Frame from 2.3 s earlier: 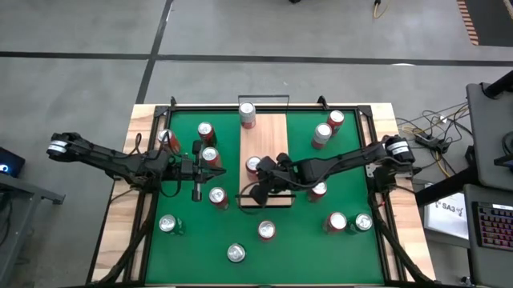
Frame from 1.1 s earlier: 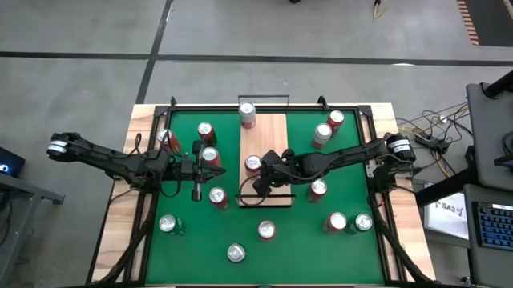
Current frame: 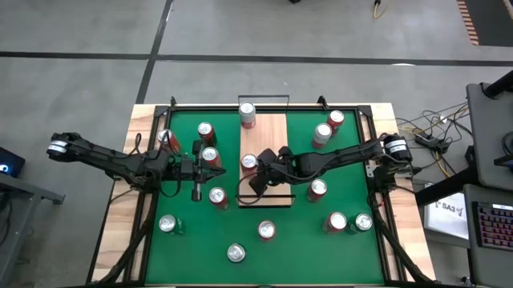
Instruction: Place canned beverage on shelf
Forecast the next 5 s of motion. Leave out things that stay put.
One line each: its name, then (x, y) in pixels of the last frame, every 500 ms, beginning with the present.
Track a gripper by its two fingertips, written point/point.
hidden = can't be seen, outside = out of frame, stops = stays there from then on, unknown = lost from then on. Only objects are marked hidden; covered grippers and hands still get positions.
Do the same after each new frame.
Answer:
robot's right gripper: (259, 167)/(259, 167) (259, 167)/(259, 167) (264, 165)/(264, 165) (273, 161)/(273, 161) (266, 162)/(266, 162) (264, 188)/(264, 188) (300, 205)/(300, 205) (303, 205)/(306, 203) (320, 212)/(322, 210) (362, 216)/(363, 216) (359, 225)/(374, 223)

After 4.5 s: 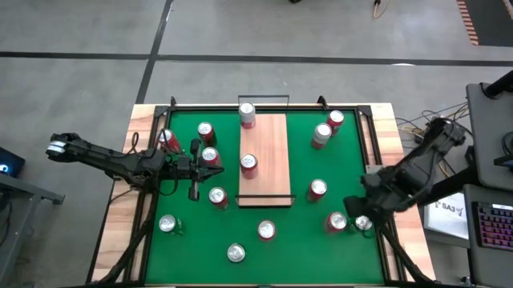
green soda can: (359, 224) hidden hidden hidden hidden hidden hidden (341, 202) (317, 171) (293, 151) (283, 146)
robot's right gripper: (362, 216)/(363, 216) (359, 225)/(374, 223) (367, 233)/(379, 218) (362, 230)/(372, 214) (360, 230)/(370, 215) (361, 227)/(371, 216) (354, 212)/(367, 202) (345, 207)/(357, 198) (322, 178)/(333, 168) (295, 155)/(306, 144) (286, 145)/(295, 134)

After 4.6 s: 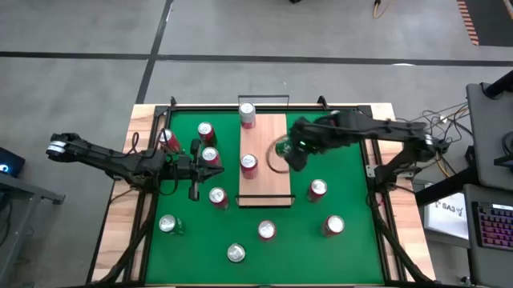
green soda can: (288, 147) (282, 146) (277, 144) (275, 143) (274, 143) (273, 143) (272, 145) hidden hidden hidden hidden
robot's right gripper: (292, 152)/(302, 141) (282, 144)/(292, 134) (273, 143)/(282, 133) (273, 143)/(282, 133) (273, 142)/(282, 132) (270, 145)/(279, 134) (267, 145)/(278, 132) (264, 132)/(277, 118) (256, 147)/(267, 129) (265, 148)/(268, 139) (286, 145)/(286, 144)

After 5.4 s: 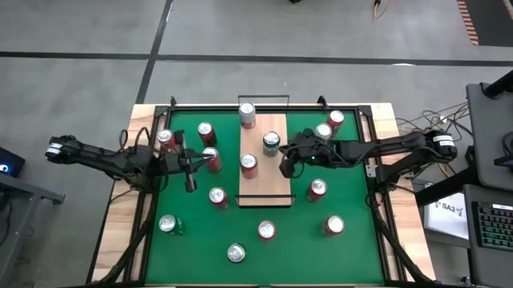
green soda can: (271, 144) hidden hidden hidden (273, 138) (273, 139) (273, 139) (269, 141) (268, 141) (264, 142) (261, 142)
robot's right gripper: (277, 149)/(278, 148) (267, 148)/(268, 148) (261, 143)/(261, 143) (262, 135)/(262, 135) (286, 126)/(286, 126) (281, 138)/(281, 138) (284, 127)/(284, 127) (276, 139)/(277, 139) (280, 133)/(280, 133) (272, 141)/(273, 141) (270, 143)/(270, 143)

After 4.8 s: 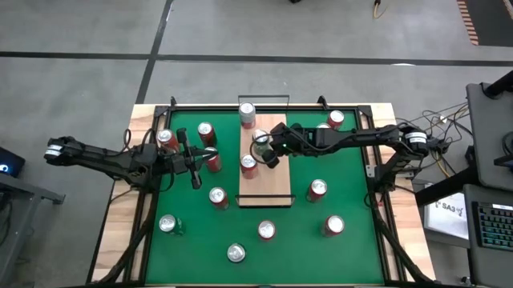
green soda can: (261, 142) (261, 142) (261, 142) (256, 141) (252, 139) stops
robot's left gripper: (218, 153)/(218, 153) (217, 151)/(217, 151) (219, 146)/(219, 146) (223, 135)/(223, 135) (221, 122)/(221, 122) stops
robot's right gripper: (270, 144)/(270, 144) (271, 140)/(271, 140) (269, 142)/(269, 141) (264, 142)/(264, 142) (259, 139)/(259, 139) (257, 134)/(257, 134) (257, 127)/(257, 127) (253, 128)/(253, 128) (254, 129)/(254, 129) (255, 131)/(255, 131) (255, 133)/(255, 133)

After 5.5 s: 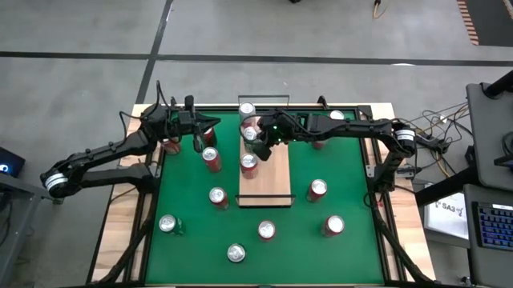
robot's right gripper: (256, 137)/(256, 137) (255, 142)/(255, 142) (252, 140)/(252, 140) (250, 137)/(250, 137) (247, 127)/(247, 127) (250, 126)/(250, 126) (250, 125)/(250, 124) (253, 126)/(253, 126) (251, 128)/(251, 128) (254, 137)/(254, 137) (256, 130)/(256, 130)

